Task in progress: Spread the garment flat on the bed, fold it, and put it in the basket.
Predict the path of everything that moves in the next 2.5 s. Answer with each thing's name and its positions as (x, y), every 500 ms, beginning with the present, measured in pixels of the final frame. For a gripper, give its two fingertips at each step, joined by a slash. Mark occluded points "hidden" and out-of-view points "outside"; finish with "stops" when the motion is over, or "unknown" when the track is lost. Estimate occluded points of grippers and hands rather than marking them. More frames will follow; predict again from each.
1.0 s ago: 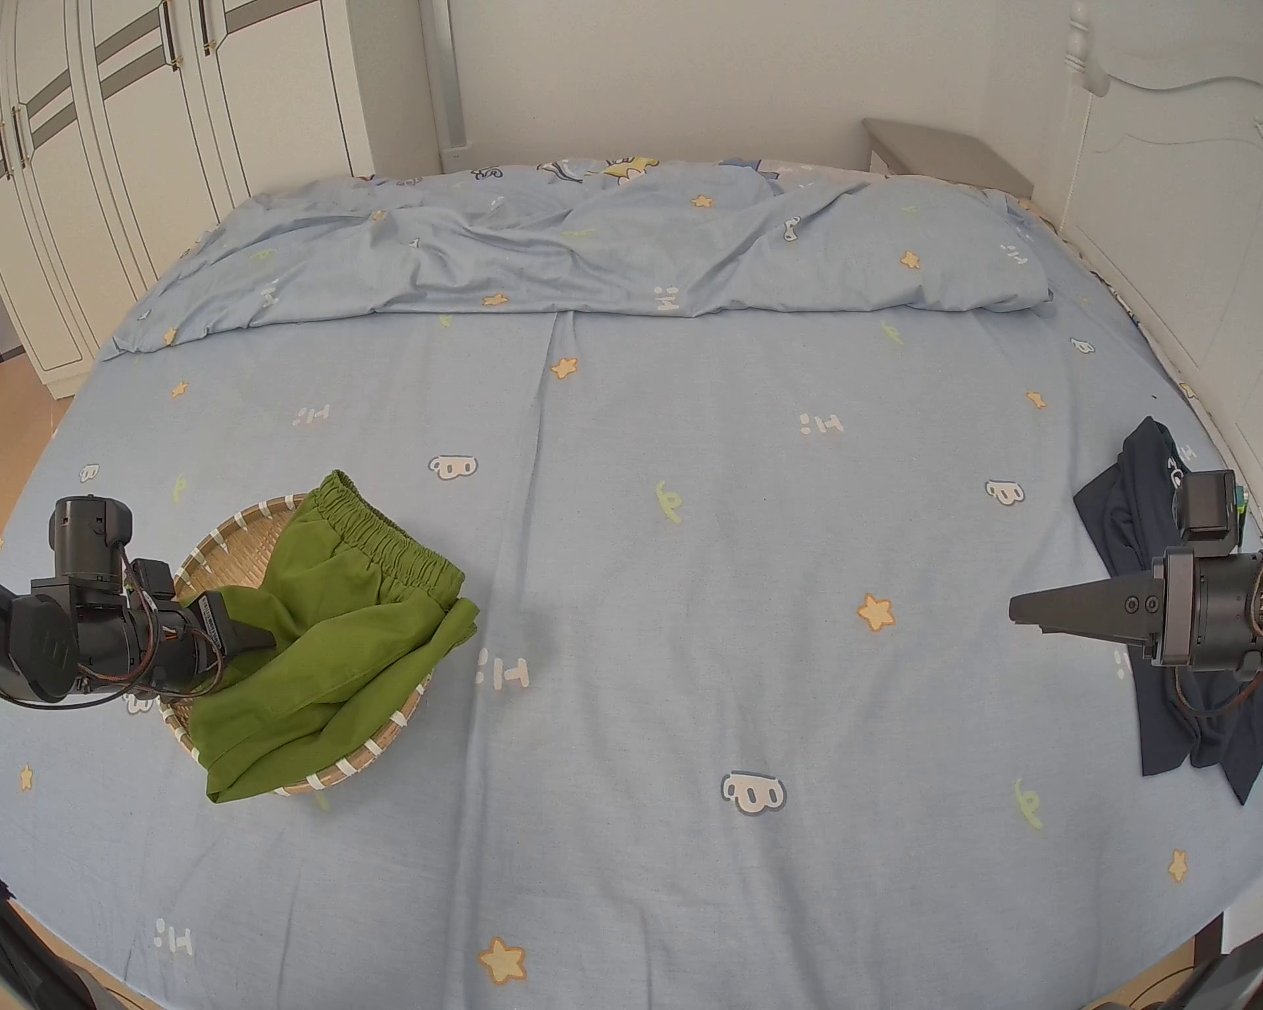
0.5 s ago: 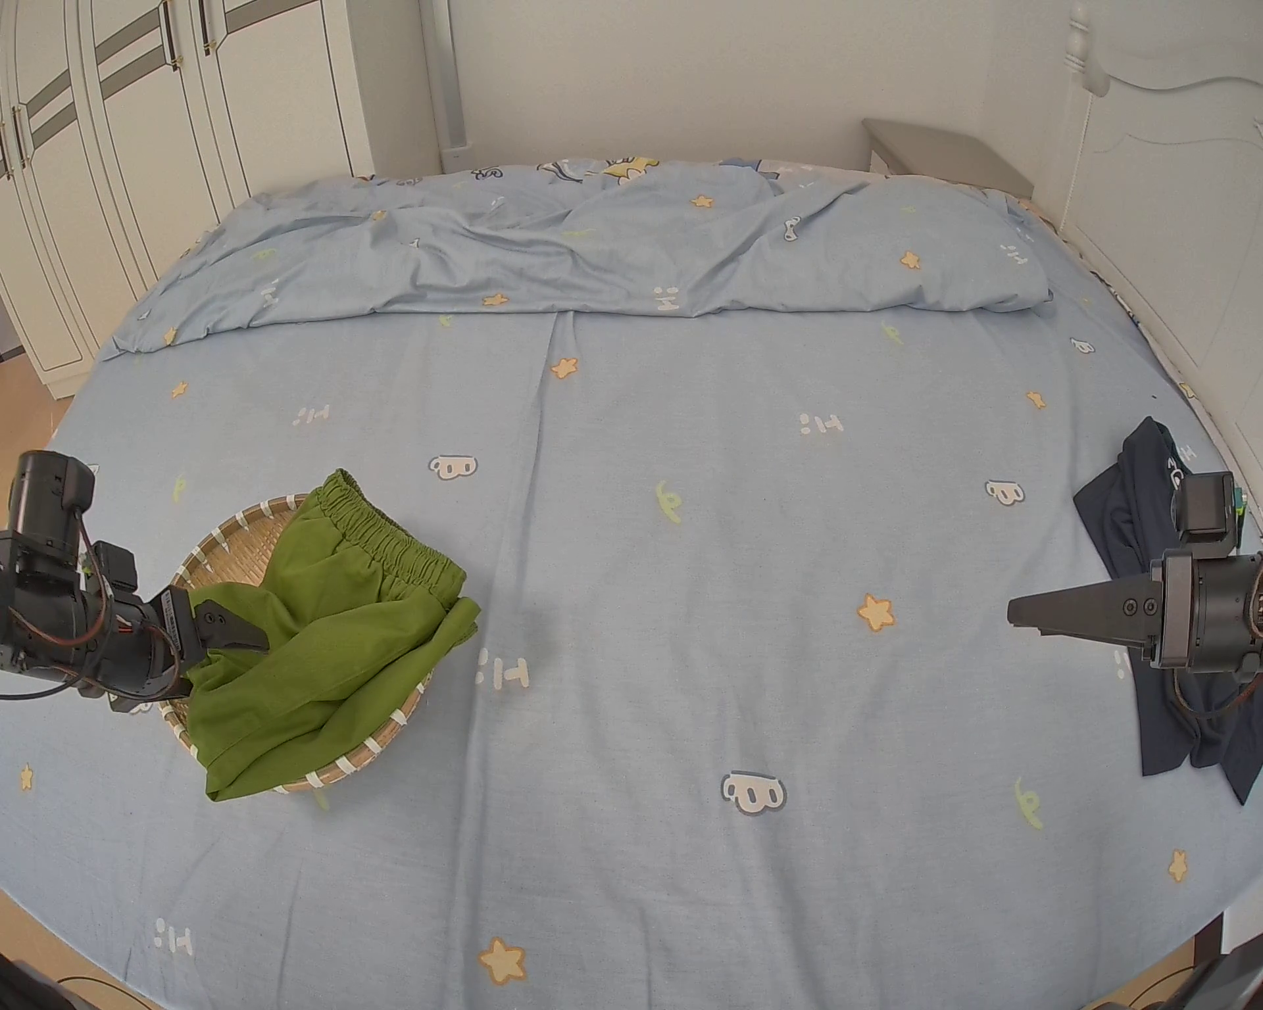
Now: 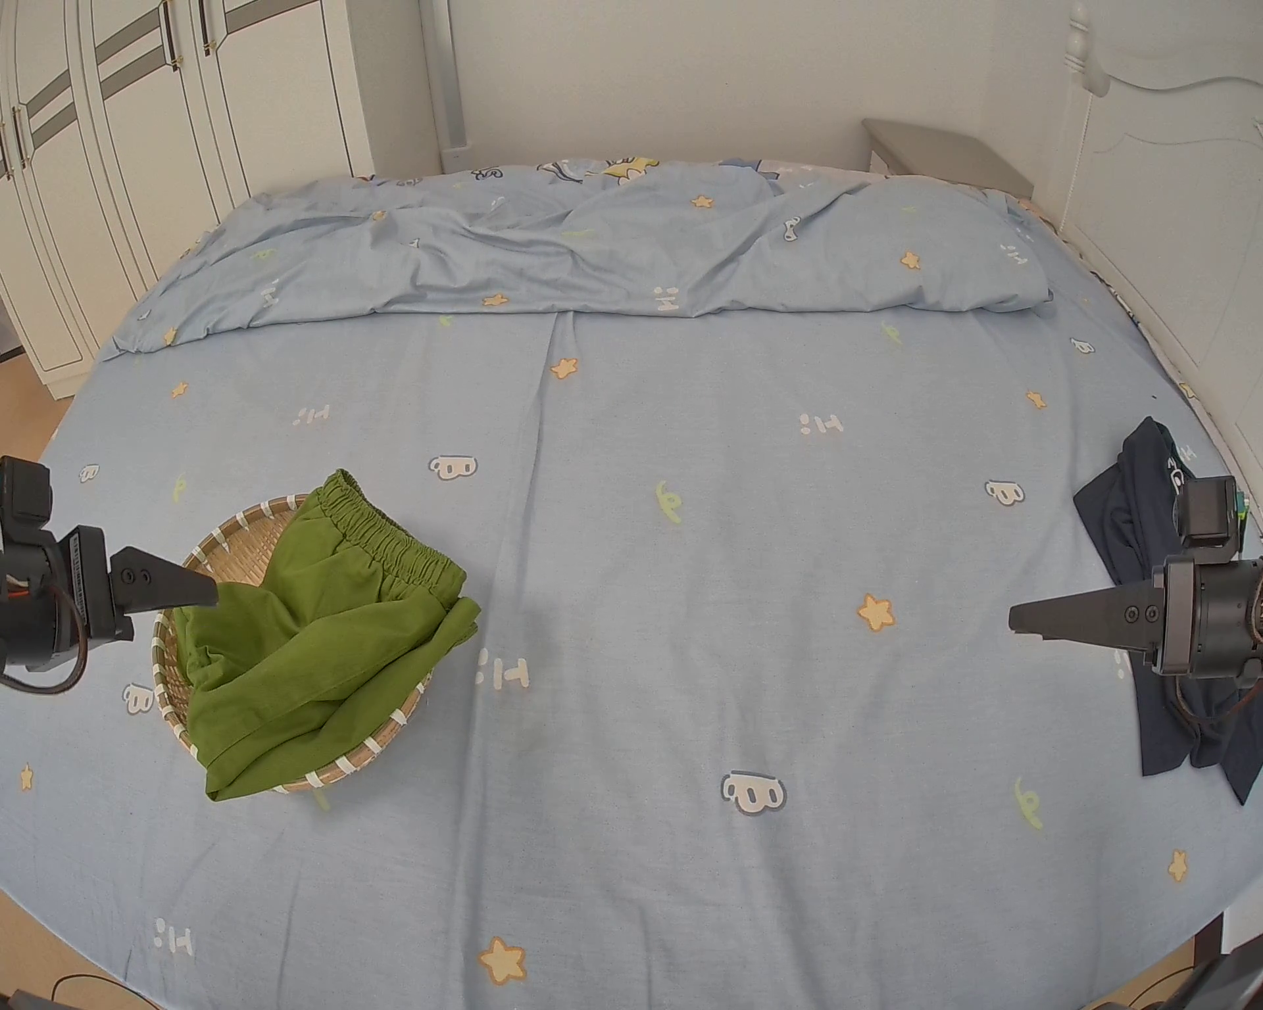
robot's left gripper: (128, 615)/(207, 580) (64, 743)/(128, 715) (35, 884)/(74, 854) (34, 853)/(95, 868) (55, 846)/(143, 893) (60, 848)/(149, 899)
robot's right gripper: (1008, 622)/(1037, 628) (1132, 751)/(1142, 702) (1164, 898)/(1191, 818) (1124, 981)/(1167, 886) (1187, 841)/(1250, 791) (1165, 864)/(1231, 806)

